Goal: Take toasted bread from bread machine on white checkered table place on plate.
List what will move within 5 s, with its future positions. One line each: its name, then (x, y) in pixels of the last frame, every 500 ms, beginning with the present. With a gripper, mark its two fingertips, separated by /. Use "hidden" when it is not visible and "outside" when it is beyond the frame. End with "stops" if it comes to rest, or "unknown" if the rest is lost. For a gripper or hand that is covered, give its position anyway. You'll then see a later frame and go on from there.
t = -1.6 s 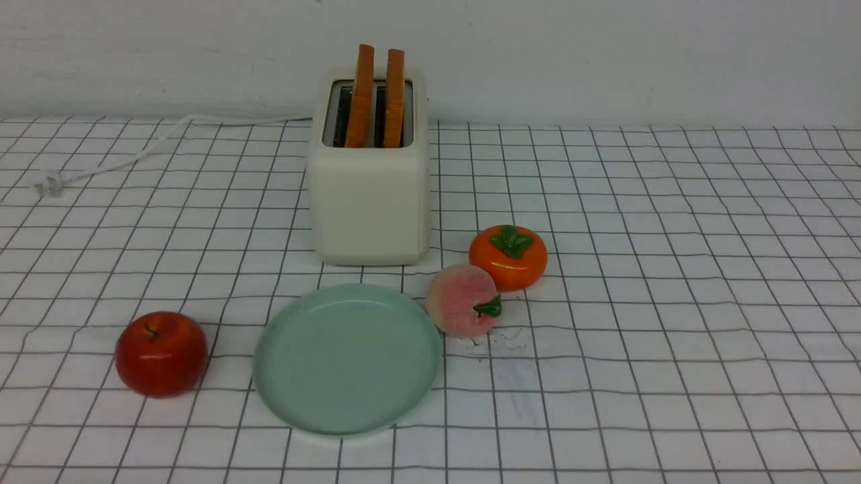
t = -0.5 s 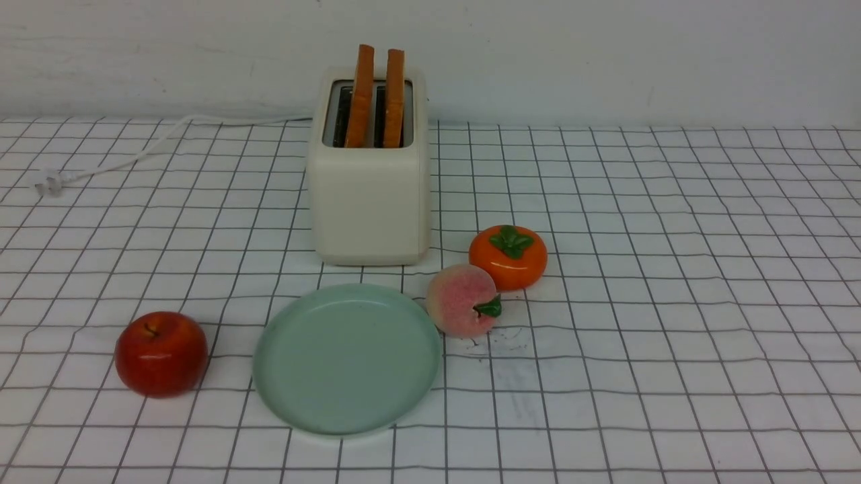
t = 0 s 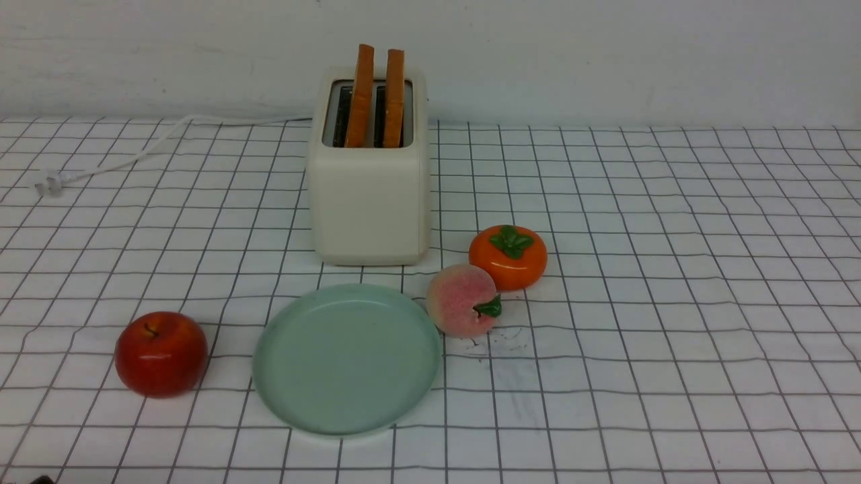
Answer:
toasted bread slice: (361, 98) (361, 98) (361, 98) (361, 98) (361, 98) (361, 98) (356, 98) (352, 97) (343, 74) (337, 55) (328, 176)
robot's left gripper: outside outside outside (184, 122)/(184, 122) (322, 121)/(346, 126) (330, 112)/(370, 119) (328, 90)/(369, 97) (337, 94)/(374, 100) (342, 83)/(352, 84) outside (315, 217)/(328, 217)

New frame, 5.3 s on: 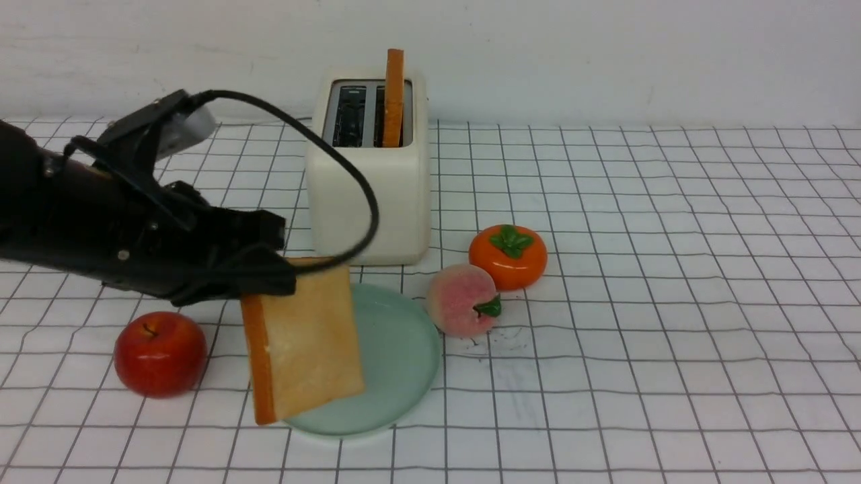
toasted bread slice: (303, 340) (349, 335) (344, 349) (334, 357) stops
toasted bread slice: (394, 101) (394, 101) (394, 101) (394, 101) (394, 101) (394, 101) (391, 100) (387, 100) (382, 63) (417, 124) (420, 264)
robot's left gripper: (279, 285)/(290, 282) (333, 295)/(342, 291) (309, 311)/(332, 306) (227, 185)/(291, 185) (143, 176)/(143, 176) (2, 297)/(2, 297) (2, 300)/(2, 300) (3, 301)/(3, 301) (3, 302)/(3, 302) (23, 332)/(23, 332) (39, 360)/(40, 360)
robot's right gripper: outside outside outside (854, 307)/(858, 306) (639, 244)/(642, 242) (404, 118)/(415, 115) (372, 94)/(424, 92) (375, 110)/(400, 108) (377, 87)/(389, 86) (453, 16)/(469, 12) (359, 249)/(368, 250)

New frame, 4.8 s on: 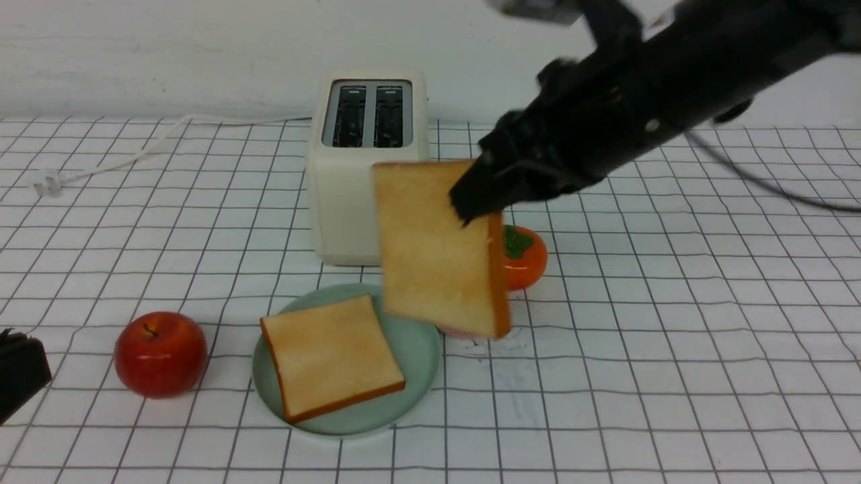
toasted bread slice: (441, 247) (387, 288) (339, 328) (350, 339) stops
robot's left gripper: (36, 354)/(36, 354) (53, 390)/(54, 391) (54, 393)/(56, 394) (30, 392)/(30, 392) outside outside outside outside outside stops
robot's right gripper: (456, 199)/(467, 197) (328, 276)/(336, 279) (357, 296)/(396, 301) (520, 198)/(542, 191) (834, 384)/(836, 384) (859, 478)/outside outside outside outside stops

